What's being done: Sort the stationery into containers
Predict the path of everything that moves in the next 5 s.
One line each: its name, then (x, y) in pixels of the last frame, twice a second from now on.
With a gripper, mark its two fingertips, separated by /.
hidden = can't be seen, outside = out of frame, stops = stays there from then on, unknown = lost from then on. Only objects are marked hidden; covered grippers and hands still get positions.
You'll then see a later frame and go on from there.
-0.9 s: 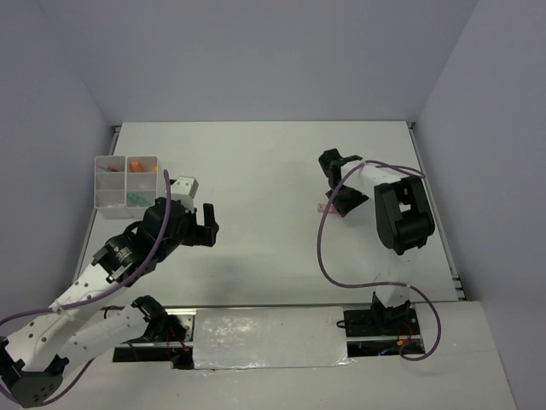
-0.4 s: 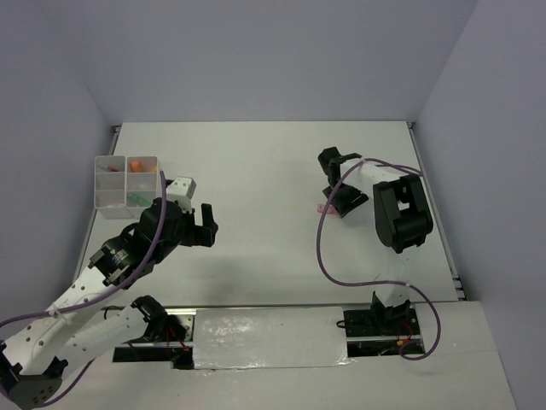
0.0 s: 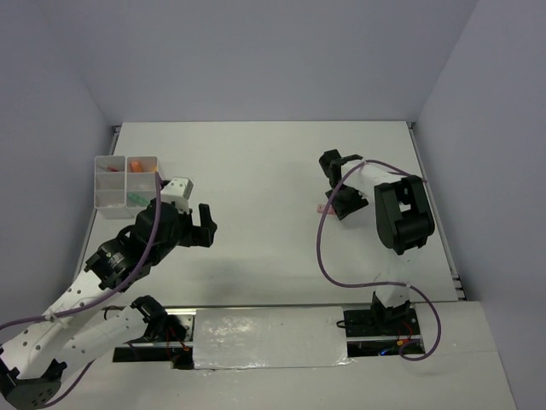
pink translucent stationery piece: (328, 209) (327, 212) (325, 216) hidden hidden hidden hidden (272, 226) (262, 233) (254, 233) (250, 233)
robot's left gripper: (185, 220)/(216, 224) (185, 220)/(215, 224) (183, 219)/(214, 224) (201, 221)/(228, 228) (239, 229)/(257, 238) (247, 221)/(261, 230) (243, 223)/(260, 235) (224, 220)/(240, 237) (243, 223)/(257, 231) (247, 224)/(257, 229) (250, 224)/(253, 225)
robot's right gripper: (336, 207)/(342, 220) (332, 207)/(339, 221) (332, 212)/(335, 216) (311, 206)/(317, 209) (282, 200)/(289, 202) (257, 208)/(265, 208) (254, 208)/(262, 208) (267, 222)/(273, 217) (251, 239)/(256, 232) (246, 235)/(252, 228) (246, 233)/(252, 226)

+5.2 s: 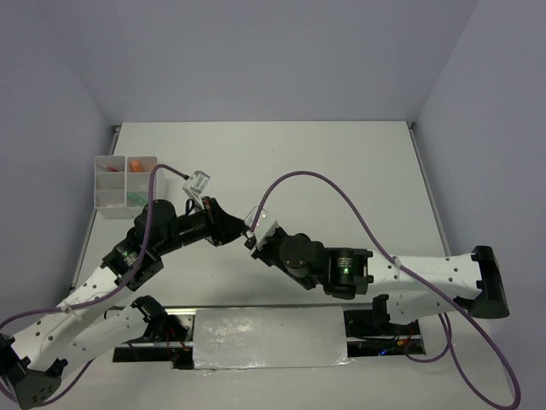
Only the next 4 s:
robot's left gripper: (250, 224)/(253, 226) (229, 215)/(234, 215) (151, 193)/(156, 189) (122, 187)/(126, 181) (128, 192)/(132, 186) (123, 201)/(139, 175) (106, 184)/(139, 169) (105, 227)/(141, 219) (107, 226)/(143, 219)
robot's right gripper: (246, 233)/(252, 226) (248, 241)/(270, 214) (266, 239)/(290, 215) (269, 245)/(292, 221) (268, 246)/(291, 222) (271, 243)/(295, 219) (322, 198)/(358, 192) (383, 211)/(415, 209) (390, 214)/(422, 212)

